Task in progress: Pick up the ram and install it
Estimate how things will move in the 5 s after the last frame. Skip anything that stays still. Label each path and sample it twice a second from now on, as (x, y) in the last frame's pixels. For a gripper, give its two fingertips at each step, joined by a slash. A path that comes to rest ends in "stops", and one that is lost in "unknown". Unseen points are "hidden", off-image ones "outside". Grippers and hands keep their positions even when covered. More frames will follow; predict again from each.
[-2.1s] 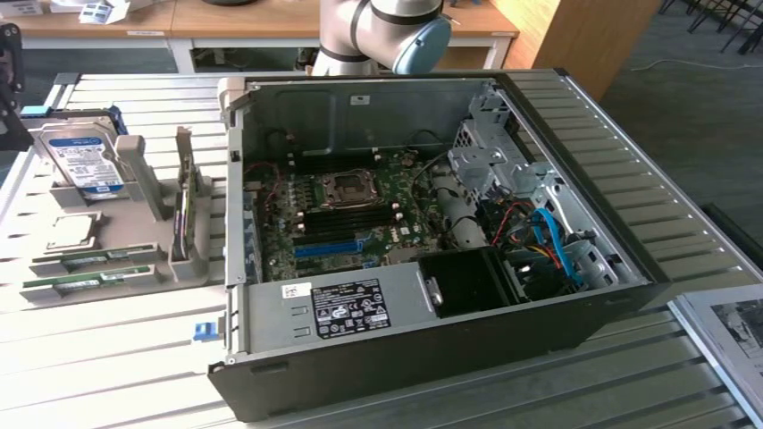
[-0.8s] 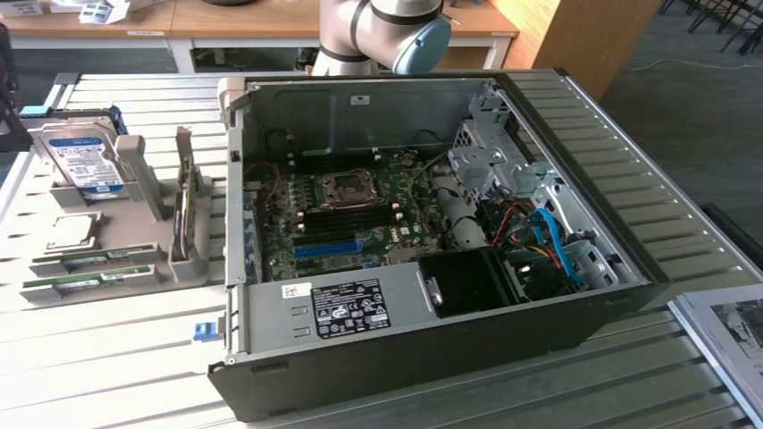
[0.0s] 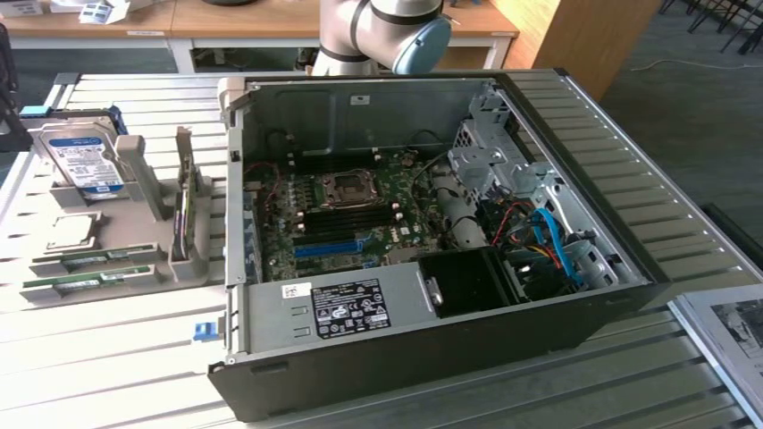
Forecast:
black two-finger gripper: (20, 150)/(24, 145) (21, 152)/(25, 147) (22, 153)/(25, 148) (23, 155)/(26, 150) (24, 158)/(28, 153) (26, 161)/(29, 156) (27, 164)/(31, 160) (30, 168)/(33, 163) (32, 172)/(35, 167) (34, 176)/(37, 171) (38, 181)/(41, 176)

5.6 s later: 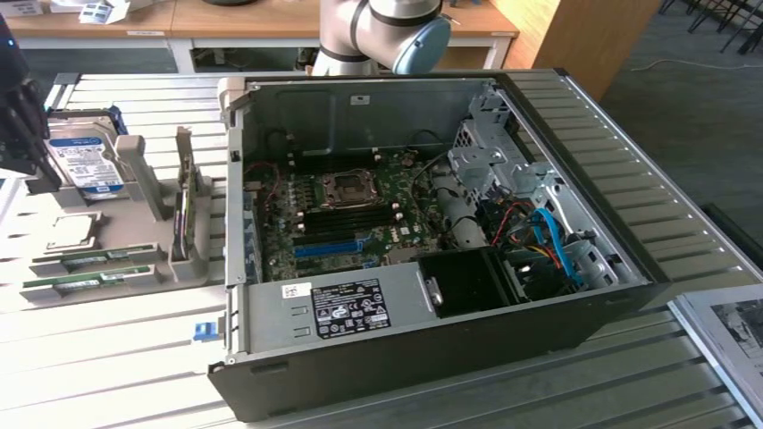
black two-finger gripper: (45, 192)/(48, 187) (49, 197)/(51, 192) (53, 202)/(55, 197) (56, 206)/(58, 201) (59, 209)/(61, 205) (62, 213)/(64, 209) (64, 216)/(66, 212) (66, 219)/(68, 215) (68, 222)/(70, 217) (71, 225)/(73, 221) (74, 229)/(75, 224)

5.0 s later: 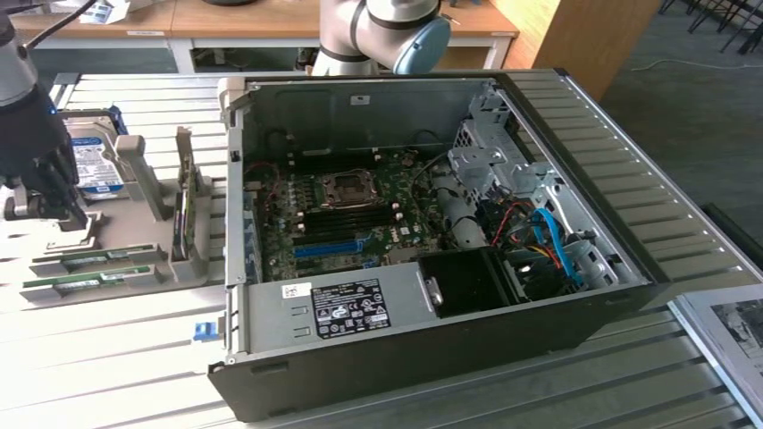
black two-finger gripper: (74, 229)/(75, 224) (75, 232)/(77, 227) (77, 235)/(80, 230) (79, 238)/(82, 233) (80, 239)/(82, 234) (79, 240)/(82, 234) (79, 241)/(82, 235) (78, 243)/(82, 235) (78, 245)/(83, 235) stops

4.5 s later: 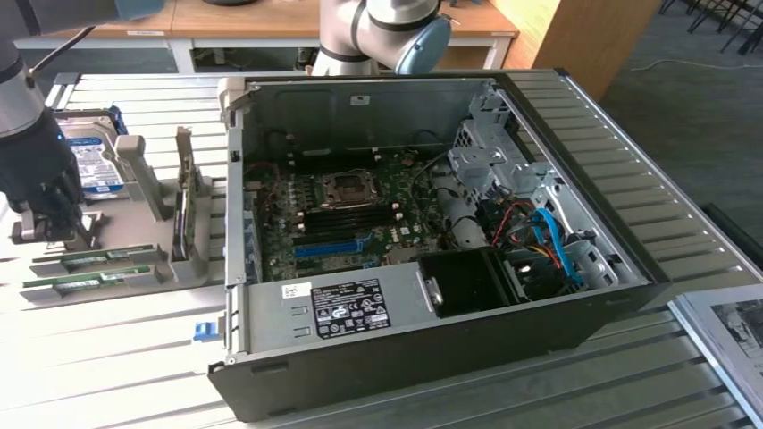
black two-finger gripper: (78, 248)/(83, 236) (77, 250)/(84, 238) (76, 253)/(84, 239) (75, 255)/(85, 241) (75, 256)/(85, 242) (75, 256)/(85, 242) (75, 256)/(85, 242) (78, 260)/(86, 244) stops

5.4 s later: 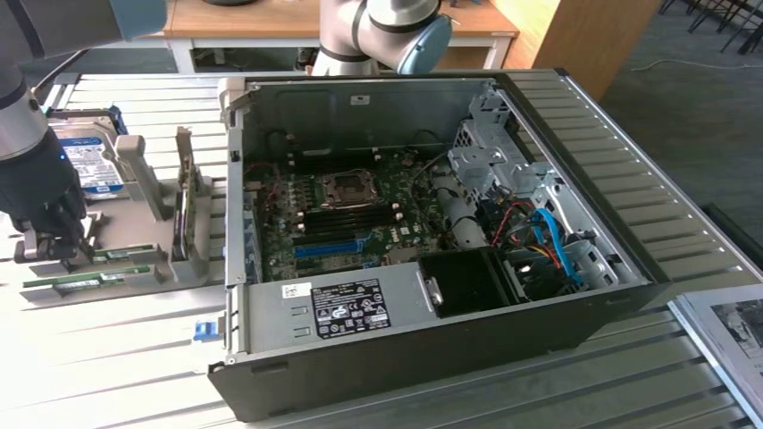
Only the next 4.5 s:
black two-finger gripper: (80, 265)/(89, 248) (80, 265)/(89, 248) (80, 265)/(90, 248) (81, 267)/(91, 249) (82, 269)/(92, 249) (84, 271)/(94, 250) (87, 273)/(96, 252) (89, 274)/(98, 253) stops

